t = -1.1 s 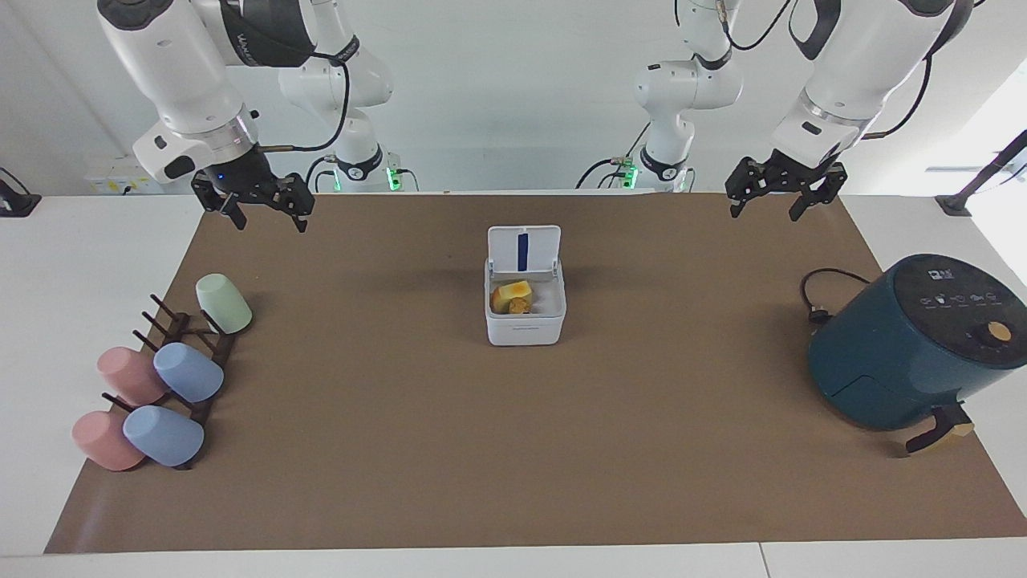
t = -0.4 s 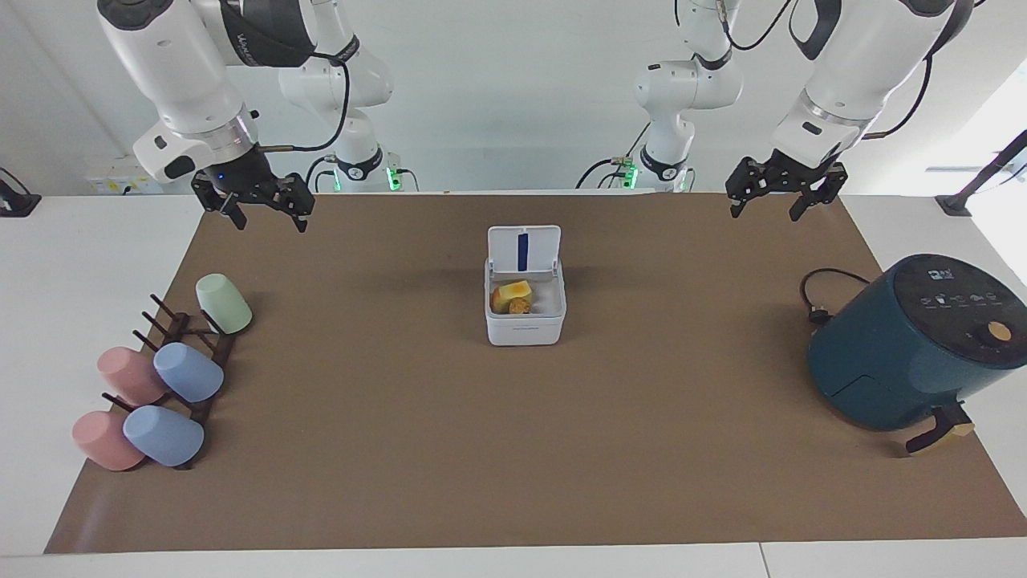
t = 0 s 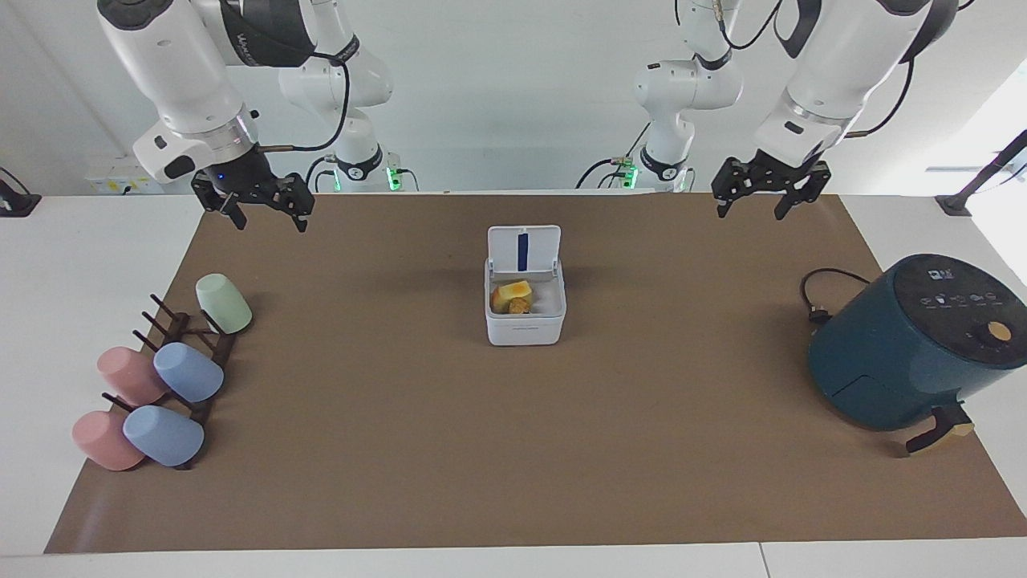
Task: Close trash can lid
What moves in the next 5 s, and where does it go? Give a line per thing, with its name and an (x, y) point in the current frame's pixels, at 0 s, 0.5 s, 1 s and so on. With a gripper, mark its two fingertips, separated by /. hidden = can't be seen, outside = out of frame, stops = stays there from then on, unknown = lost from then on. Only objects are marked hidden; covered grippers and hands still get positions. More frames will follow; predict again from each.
white trash can lid: (523, 249) (523, 249) (523, 249) (524, 252) (525, 261) (525, 275) (525, 283) stops
robot's left gripper: (725, 215)/(779, 216) (599, 206)/(608, 206) (525, 206)/(526, 206) (527, 231)/(527, 231) (536, 256)/(537, 256) (529, 287)/(530, 287) (528, 298)/(529, 298) (527, 304)/(528, 304) (527, 306)/(527, 306) (554, 305)/(554, 305) (665, 279)/(686, 277)

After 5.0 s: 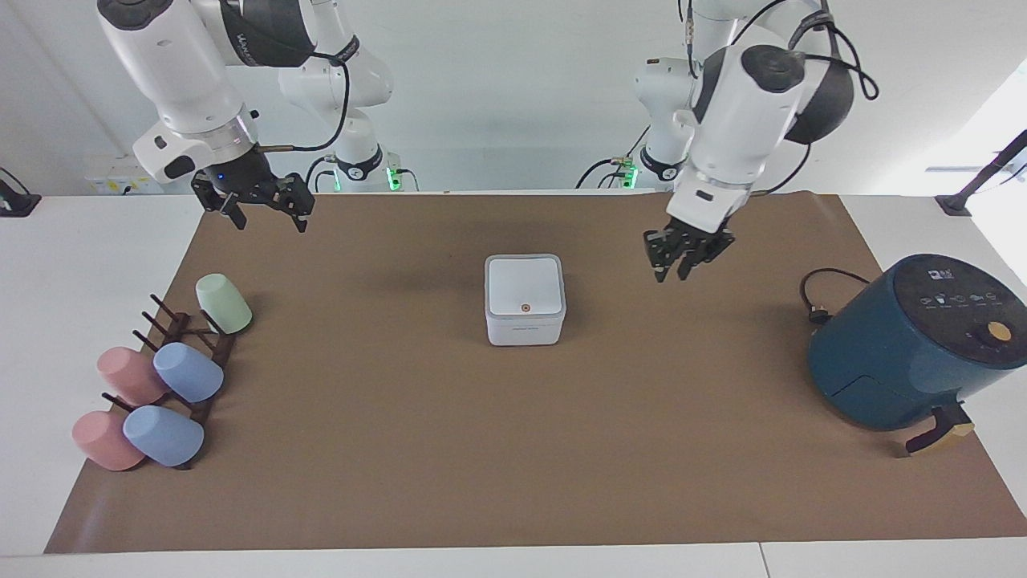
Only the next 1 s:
robot's left gripper: (665, 279)/(686, 277) (747, 231)/(799, 229) (753, 197)/(806, 196)

